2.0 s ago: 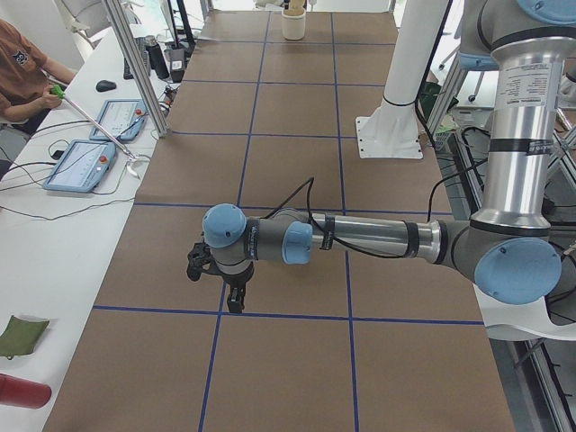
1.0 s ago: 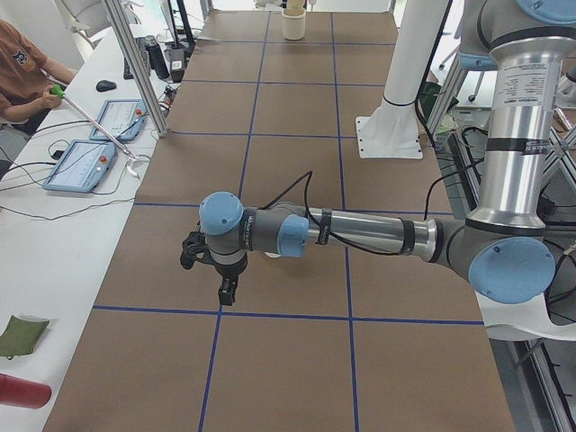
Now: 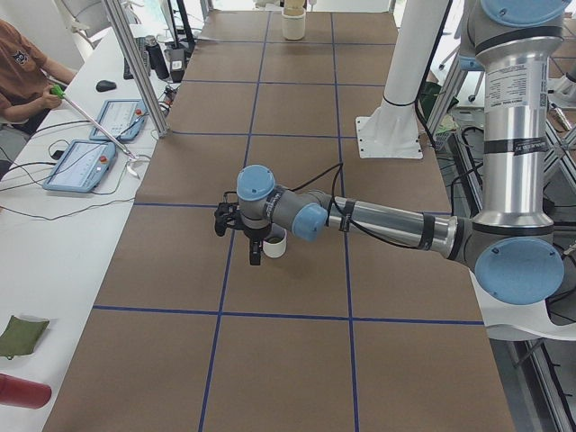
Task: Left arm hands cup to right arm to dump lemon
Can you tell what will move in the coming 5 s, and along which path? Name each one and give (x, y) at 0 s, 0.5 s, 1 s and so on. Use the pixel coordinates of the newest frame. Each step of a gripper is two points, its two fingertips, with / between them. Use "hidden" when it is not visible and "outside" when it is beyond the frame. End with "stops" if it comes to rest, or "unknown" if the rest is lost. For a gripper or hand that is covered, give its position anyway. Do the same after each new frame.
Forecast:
white cup with handle: (274, 243) (274, 243) (274, 243) (274, 243) (270, 242) (261, 224) (245, 190) (233, 159) (232, 135) (242, 120) (252, 105)
robot's left gripper: (256, 261)/(259, 234) (267, 254)/(269, 229) (273, 254)/(275, 231) (272, 257)/(273, 240) (271, 253)/(271, 245) (268, 237)/(268, 236) (247, 198)/(247, 197) (235, 158)/(235, 157) (235, 131)/(235, 131) (243, 116)/(243, 116) (257, 101)/(256, 100)
robot's right gripper: (282, 6)/outside (282, 6)/outside (282, 6)/outside (281, 7)/(282, 1) (281, 9)/(280, 3) (277, 6)/(276, 2) (261, 4)/(262, 0) (253, 30)/(251, 25) (253, 65)/(247, 59) (265, 82)/(256, 74) (271, 89)/(262, 79)

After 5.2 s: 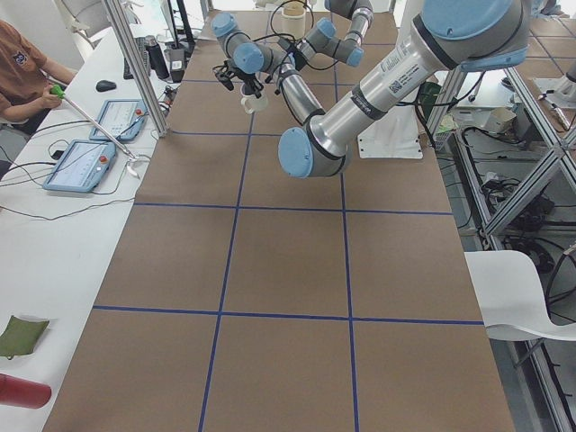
white cup with handle: (256, 99) (259, 95) (262, 93) (265, 92) (268, 91) (269, 91) (271, 91) hidden hidden hidden hidden
robot's left gripper: (260, 97)/(259, 97) (263, 93)/(263, 92) (268, 92)/(268, 91) (271, 90)/(271, 90) (273, 88)/(273, 88) (276, 87)/(276, 87) (276, 87)/(275, 87) (278, 90)/(268, 77) (264, 90)/(253, 74) (246, 98)/(235, 82) (245, 101)/(235, 85)
robot's right gripper: (272, 89)/(263, 79) (272, 91)/(264, 80) (272, 91)/(264, 80) (272, 91)/(264, 80) (272, 91)/(264, 80) (272, 91)/(264, 80) (272, 90)/(264, 81) (272, 90)/(264, 81) (264, 81)/(257, 72) (253, 57)/(249, 48) (269, 30)/(268, 25)

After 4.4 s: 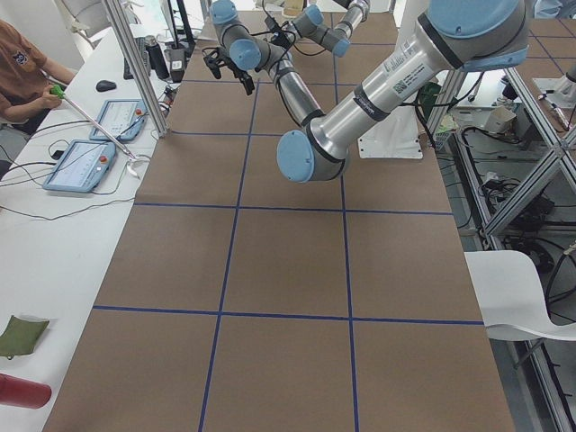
white cup with handle: hidden hidden hidden (286, 13) (289, 11) (291, 8) (293, 6) stops
robot's left gripper: (249, 95)/(238, 79) (244, 101)/(234, 84) (248, 104)/(238, 87) (249, 101)/(239, 84) (250, 98)/(240, 81) (250, 96)/(240, 79) (249, 94)/(240, 76) (247, 89)/(238, 71) (247, 85)/(239, 66) (246, 82)/(238, 63) (244, 79)/(236, 60)
robot's right gripper: (252, 65)/(247, 55) (264, 36)/(263, 30) (279, 25)/(278, 21) (291, 12)/(289, 9) (297, 6)/(296, 8) (296, 2)/(297, 9) outside/(290, 6) outside/(290, 4) outside/(291, 4) outside/(294, 3) outside

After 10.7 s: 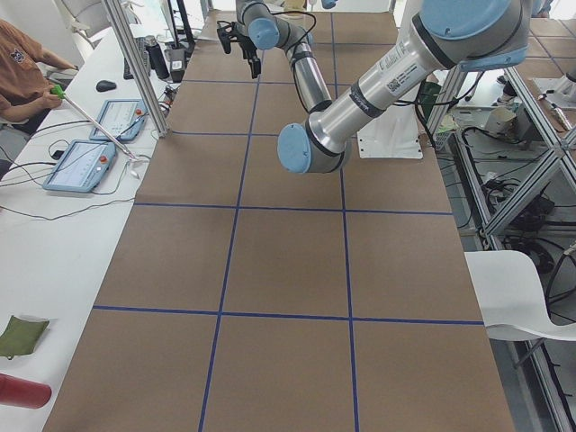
white cup with handle: (281, 3) hidden hidden hidden (245, 54) (248, 57) (251, 61) stops
robot's left gripper: (254, 78)/(247, 60) (255, 78)/(248, 61) (255, 79)/(248, 61) (256, 82)/(249, 64) (255, 82)/(249, 64) (255, 79)/(249, 60) (259, 73)/(254, 53) (256, 75)/(252, 54) (257, 74)/(253, 54) (260, 71)/(256, 52) (259, 70)/(257, 57)
robot's right gripper: outside outside (239, 9)/outside (237, 31)/(234, 17) (242, 51)/(238, 36) (250, 62)/(246, 46) (254, 66)/(251, 50) stops

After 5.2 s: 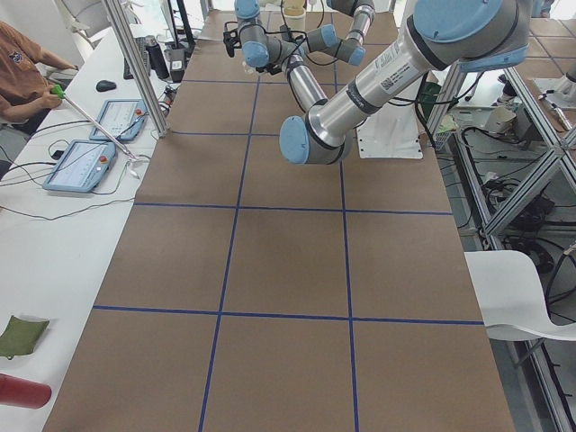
white cup with handle: (254, 64) (254, 64) (254, 64) (253, 64) (250, 63) (246, 62) (228, 71) (202, 85) (190, 114) (197, 164) (203, 206)
robot's left gripper: (259, 70)/(257, 58) (259, 69)/(257, 59) (259, 69)/(257, 61) (259, 68)/(258, 62) (259, 66)/(258, 65) (253, 65)/(253, 64) (236, 62)/(236, 61) (213, 73)/(212, 72) (182, 113)/(181, 112) (180, 163)/(180, 162) (205, 215)/(205, 214)
robot's right gripper: (254, 66)/(251, 50) (254, 66)/(251, 50) (254, 66)/(251, 50) (254, 66)/(251, 50) (255, 67)/(252, 49) (255, 67)/(252, 49) (255, 67)/(252, 49) (252, 64)/(248, 47) (236, 48)/(232, 37) (242, 36)/(239, 29) (249, 20)/(250, 16)

